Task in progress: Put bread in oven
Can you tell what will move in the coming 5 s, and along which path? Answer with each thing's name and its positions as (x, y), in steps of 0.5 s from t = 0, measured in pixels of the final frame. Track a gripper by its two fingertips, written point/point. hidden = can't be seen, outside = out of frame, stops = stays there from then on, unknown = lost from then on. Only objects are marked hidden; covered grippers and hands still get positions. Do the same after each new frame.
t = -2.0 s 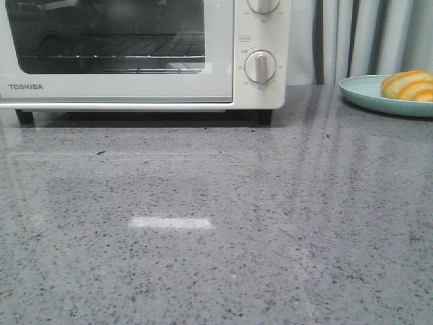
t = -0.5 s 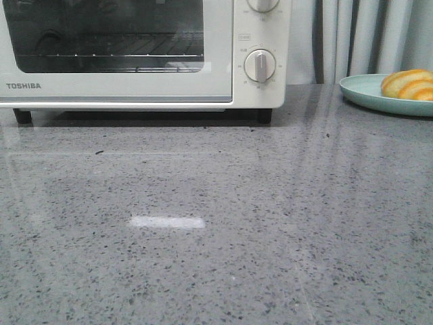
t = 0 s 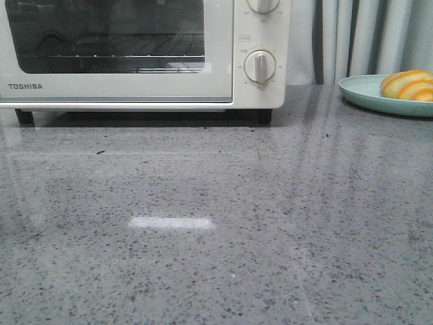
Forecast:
oven door with glass window: (114, 47) (114, 47) (114, 47) (113, 67) (112, 111) (112, 129) stops
wire oven rack: (125, 47) (125, 47) (125, 47) (124, 50) (120, 58) (119, 62) stops
black robot gripper: outside outside outside outside outside outside outside (390, 97)/(423, 95) (405, 99)/(419, 95) outside outside

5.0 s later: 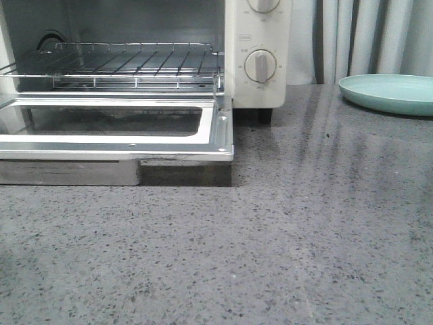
croissant bread: hidden (73, 33) (78, 31) (85, 35) (91, 45) (95, 48) stops
black robot gripper: outside (99, 18)/(110, 14) (100, 14)/(112, 10) (105, 26)/(119, 18) (113, 49)/(129, 35) (127, 13)/(137, 7) outside outside outside outside outside

